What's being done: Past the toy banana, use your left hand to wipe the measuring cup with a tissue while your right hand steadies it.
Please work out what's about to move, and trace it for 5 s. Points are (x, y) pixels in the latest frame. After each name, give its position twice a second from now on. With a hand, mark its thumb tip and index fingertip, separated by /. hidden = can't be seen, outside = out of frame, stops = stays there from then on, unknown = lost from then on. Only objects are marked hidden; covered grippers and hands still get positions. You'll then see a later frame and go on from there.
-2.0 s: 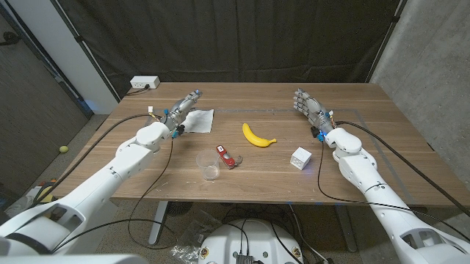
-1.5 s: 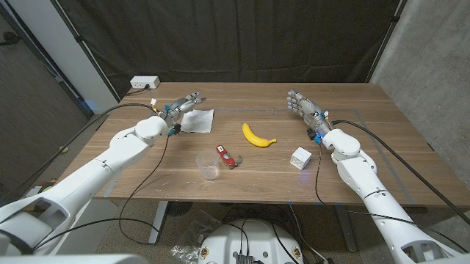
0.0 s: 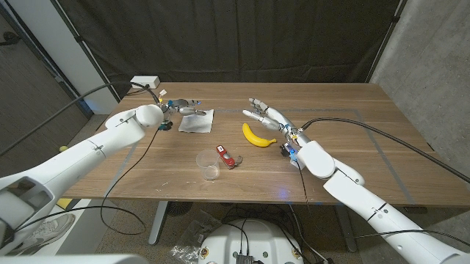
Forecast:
left robot hand: (206, 114)/(200, 102) (203, 120)/(202, 108) (198, 123)/(201, 114) (196, 125)/(200, 117) (187, 124)/(195, 121) (190, 123)/(199, 118) (195, 125)/(200, 115) (198, 127)/(199, 114) (197, 125)/(198, 112) (198, 123)/(200, 112) (200, 121)/(202, 112)
right robot hand: (243, 111)/(250, 99) (232, 127)/(240, 110) (231, 130)/(240, 111) (232, 129)/(242, 110) (234, 129)/(245, 110) (236, 129)/(246, 110) (237, 128)/(248, 110) (240, 127)/(251, 109) (241, 126)/(253, 108) stops

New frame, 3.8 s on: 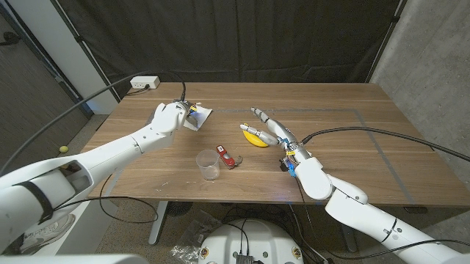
white tissue: (195, 117) (196, 115) (198, 114) (201, 115) (203, 117) (203, 114) (201, 112) (202, 112) (208, 104) (212, 95) (217, 85)
left robot hand: (197, 126)/(197, 112) (198, 124)/(199, 112) (199, 122)/(201, 112) (201, 122)/(202, 111) (203, 124)/(203, 110) (206, 121)/(206, 111) (201, 118)/(206, 111) (201, 119)/(206, 112) (205, 112)/(210, 106) (209, 103)/(214, 97) (214, 93)/(218, 88)
right robot hand: (241, 126)/(252, 109) (242, 125)/(254, 108) (244, 124)/(255, 108) (245, 124)/(256, 108) (245, 123)/(257, 108) (247, 122)/(258, 107) (248, 121)/(259, 106) (248, 121)/(260, 106) (246, 130)/(258, 113) (240, 143)/(253, 123) (234, 152)/(248, 133)

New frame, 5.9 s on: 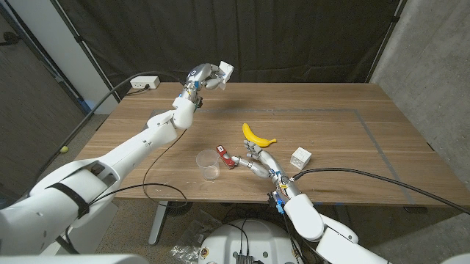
white tissue: (224, 74) (227, 73) (230, 72) (234, 73) (235, 71) (236, 69) stops
clear plastic measuring cup: (209, 164) (209, 164) (209, 164) (209, 164) (208, 164) (208, 164) (208, 165) (208, 166) (213, 161) (224, 146) (234, 132)
left robot hand: (222, 80)/(224, 74) (224, 78)/(227, 73) (227, 77)/(230, 72) (231, 78)/(234, 72) (233, 76)/(236, 70) (234, 75)/(237, 68) stops
right robot hand: (232, 158)/(245, 142) (226, 160)/(238, 139) (219, 162)/(230, 137) (209, 165)/(217, 138) (204, 167)/(212, 139) (198, 168)/(206, 139) (199, 170)/(205, 140) (199, 171)/(203, 146) (203, 165)/(206, 144) (214, 148)/(218, 129) (225, 132)/(231, 115)

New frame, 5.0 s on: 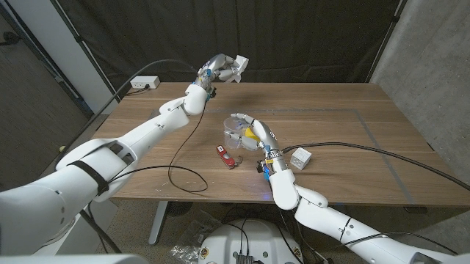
white tissue: (238, 68) (239, 71) (241, 75) (247, 77) (249, 79) (252, 82) (253, 84) (255, 83) (258, 76) (260, 71) (247, 79)
clear plastic measuring cup: (234, 132) (247, 115) (254, 104) (258, 99) (261, 95) (264, 91) (268, 86) (268, 85) (263, 92) (256, 98) (261, 100)
left robot hand: (236, 73)/(239, 66) (235, 74)/(238, 67) (236, 77)/(239, 70) (241, 78)/(244, 71) (244, 80)/(247, 73) (246, 81)/(249, 75) (248, 83)/(251, 77) (249, 83)/(252, 77) (253, 78)/(256, 72) (254, 75)/(257, 68) (240, 81)/(244, 76)
right robot hand: (225, 132)/(231, 115) (240, 114)/(246, 98) (247, 101)/(256, 87) (253, 96)/(262, 83) (256, 92)/(267, 79) (259, 87)/(271, 75) (264, 83)/(276, 70) (265, 82)/(277, 69) (259, 88)/(270, 76) (251, 91)/(263, 81) (255, 93)/(269, 85)

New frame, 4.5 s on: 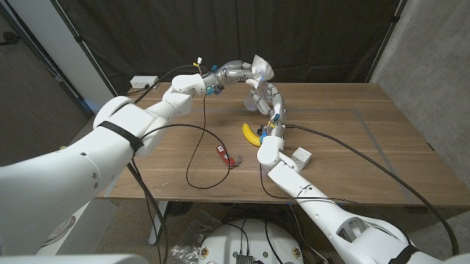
white tissue: (260, 71) (247, 79) (234, 86) (234, 91) (228, 99) (220, 107) (218, 112) (218, 117) (218, 122) stops
clear plastic measuring cup: (256, 98) (261, 100) (267, 103) (271, 106) (273, 109) (275, 114) (276, 115) (276, 116) (277, 117) (273, 120) (272, 124)
left robot hand: (254, 75)/(257, 68) (240, 81)/(244, 76) (228, 87)/(232, 81) (230, 91)/(236, 86) (225, 101)/(231, 96) (217, 109)/(224, 105) (217, 114)/(222, 108) (217, 118)/(222, 110) (218, 122)/(221, 111) (225, 118)/(227, 100) (230, 112)/(231, 89)
right robot hand: (251, 91)/(263, 81) (255, 93)/(269, 85) (259, 95)/(274, 86) (260, 101)/(274, 89) (262, 106)/(276, 93) (265, 111)/(277, 97) (266, 114)/(279, 100) (266, 116)/(281, 102) (267, 119)/(282, 104) (263, 124)/(283, 108) (259, 120)/(281, 108)

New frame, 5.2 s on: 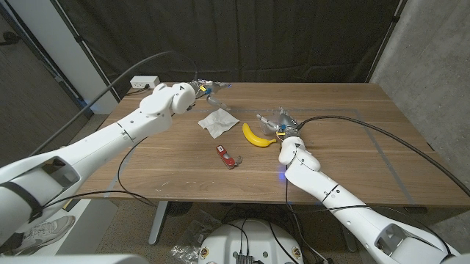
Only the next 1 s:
left robot hand: (230, 109)/(231, 85) (232, 98)/(230, 72) (228, 89)/(224, 63)
right robot hand: (257, 115)/(281, 107) (258, 101)/(276, 96) (264, 86)/(277, 82)

